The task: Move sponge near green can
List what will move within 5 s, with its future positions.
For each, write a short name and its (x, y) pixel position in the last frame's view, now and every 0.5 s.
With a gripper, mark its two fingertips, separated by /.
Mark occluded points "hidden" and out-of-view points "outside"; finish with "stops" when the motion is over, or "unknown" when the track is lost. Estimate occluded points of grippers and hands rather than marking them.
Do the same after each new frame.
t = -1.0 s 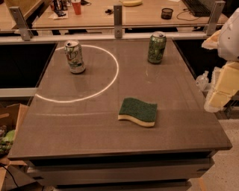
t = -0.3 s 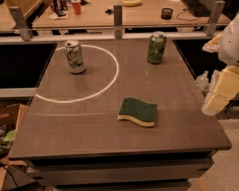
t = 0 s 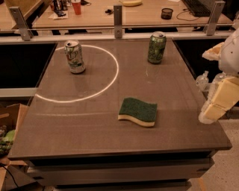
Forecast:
green and yellow sponge: (138, 112) (138, 112) (138, 112) (138, 112) (138, 112) (138, 112) (138, 112) (135, 113) (126, 115) (128, 113) (133, 107)
robot gripper: (203, 120)/(203, 56) (192, 132)/(199, 69) (179, 137)/(190, 76) (164, 138)/(180, 81) (147, 137)/(169, 85) (137, 138)/(161, 90) (130, 140)/(156, 94) (129, 136)/(149, 100) (129, 128)/(139, 107) (130, 126)/(140, 105) (134, 120)/(145, 100)

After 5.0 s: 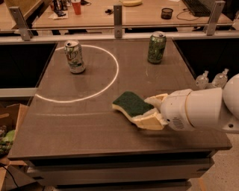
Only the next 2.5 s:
green and yellow sponge: (133, 107) (141, 97) (149, 88) (157, 79) (164, 70) (166, 69)
robot gripper: (134, 120)/(145, 100) (140, 110)/(153, 92) (146, 100)/(161, 84) (152, 90)/(169, 77) (158, 82)/(176, 70) (161, 79)/(179, 69)

